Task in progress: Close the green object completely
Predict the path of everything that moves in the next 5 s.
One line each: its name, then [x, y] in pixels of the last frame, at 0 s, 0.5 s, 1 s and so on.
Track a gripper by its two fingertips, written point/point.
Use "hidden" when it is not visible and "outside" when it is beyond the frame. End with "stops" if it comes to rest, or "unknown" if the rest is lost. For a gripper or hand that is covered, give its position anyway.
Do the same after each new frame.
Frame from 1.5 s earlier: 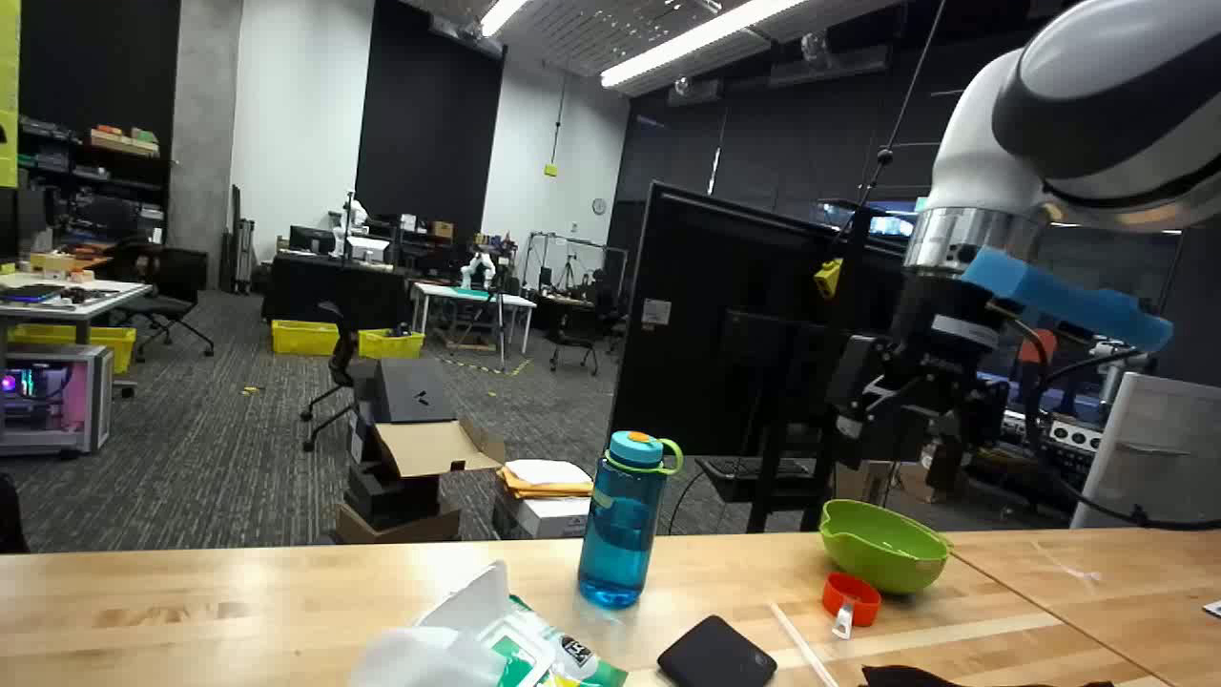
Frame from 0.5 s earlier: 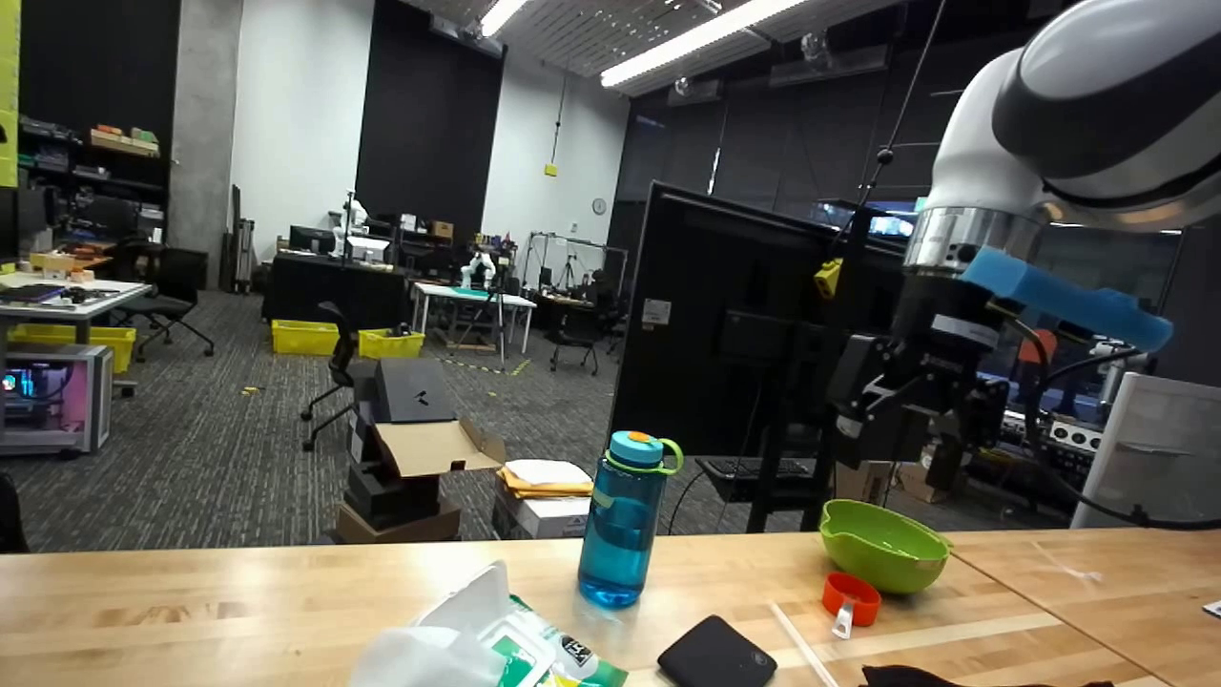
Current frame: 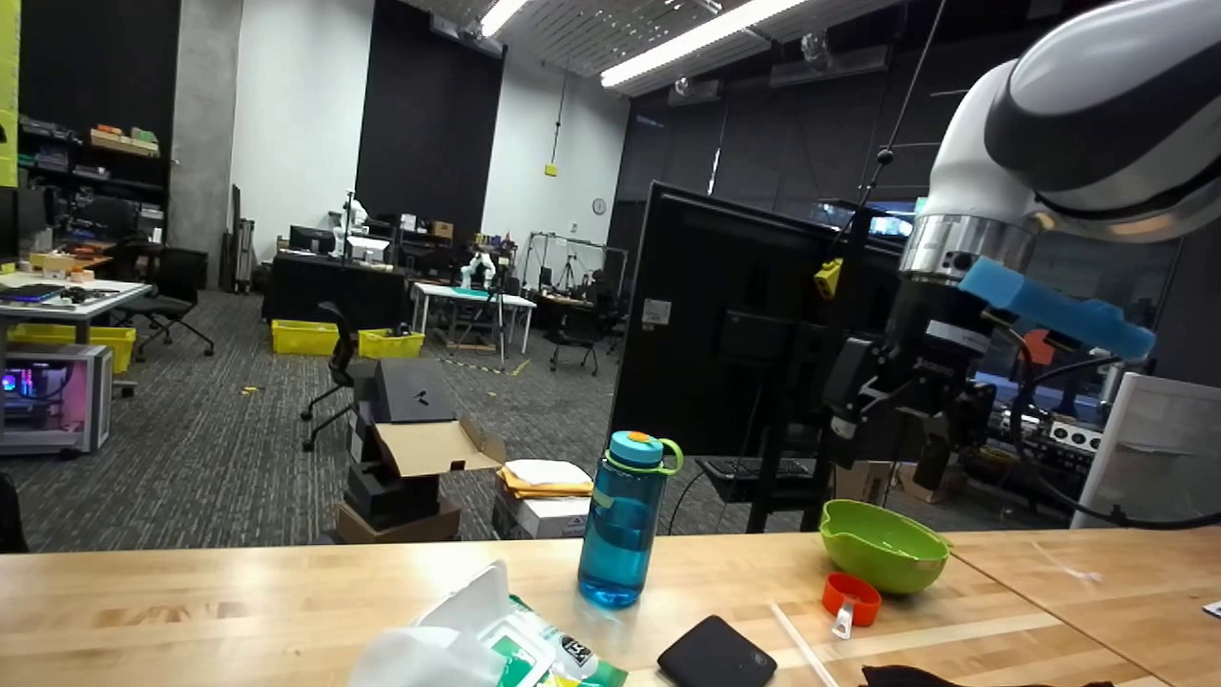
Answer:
gripper: [920, 486]/[843, 467] [853, 487]/[791, 475] [765, 495]/[709, 493] [698, 498]/[651, 508] [616, 505]/[572, 525] [540, 506]/[494, 535] [521, 508]/[474, 537] [521, 508]/[474, 537] [504, 508]/[459, 539] [458, 516]/[413, 549] [412, 546]/[360, 583]

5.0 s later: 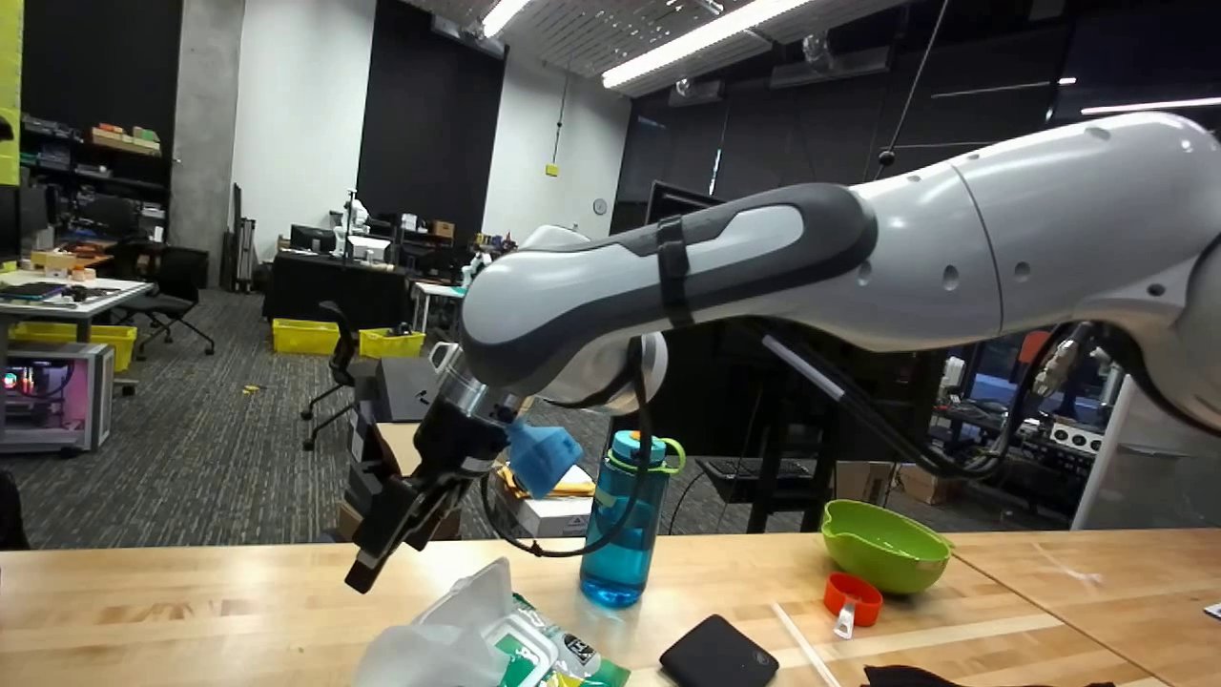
gripper: [412, 546]/[360, 583] [390, 557]/[343, 590] [369, 583]/[352, 595] [362, 599]/[362, 599] [363, 600]/[363, 601] [382, 595]/[381, 595] [433, 624]/[433, 624] [474, 618]/[473, 619] [488, 646]/[487, 646] [505, 667]/[504, 667] [534, 676]/[534, 677]

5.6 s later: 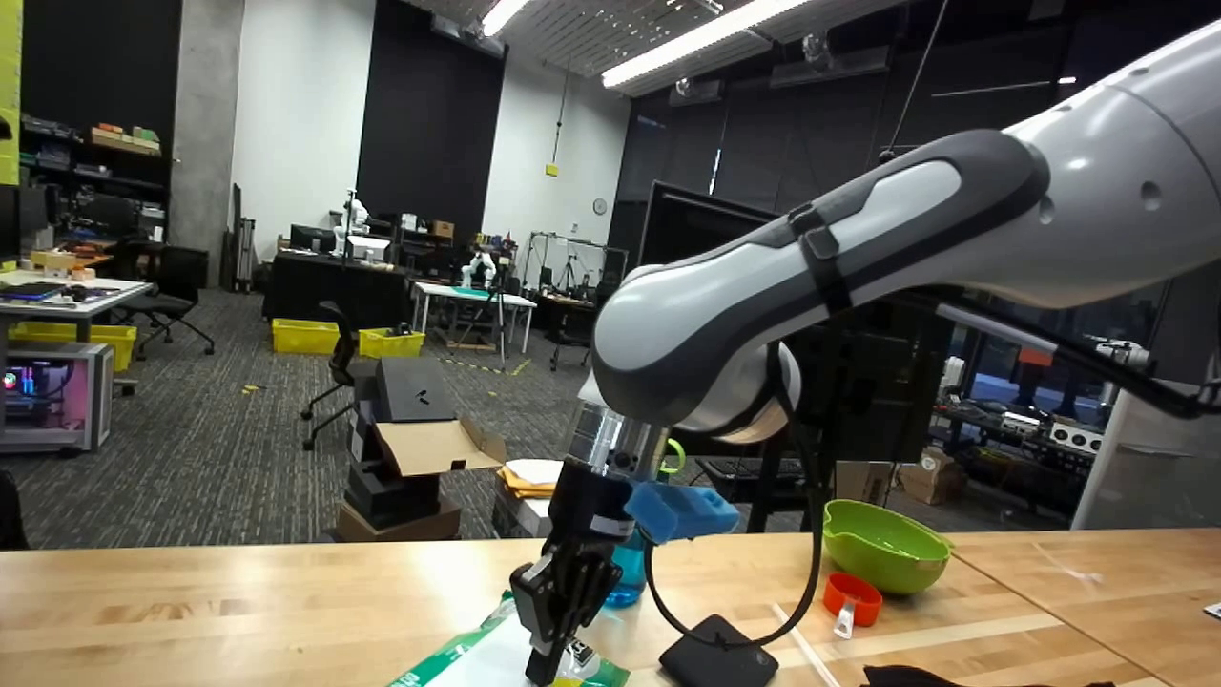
gripper: [539, 679]/[538, 679] [545, 679]/[544, 679] [521, 685]/outside [505, 685]/[505, 685] outside [488, 671]/[487, 671] [487, 650]/[487, 650] outside outside outside outside

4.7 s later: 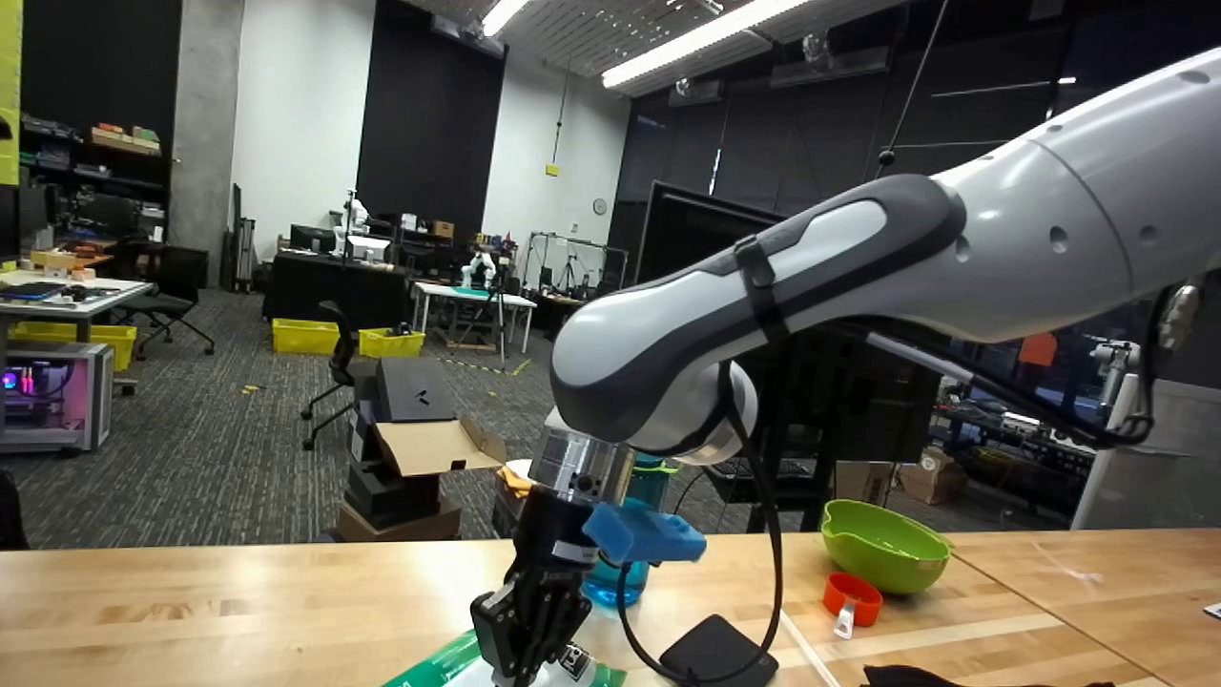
gripper: outside outside outside outside outside outside outside outside outside [540, 680]/[539, 681] [539, 620]/[539, 620]

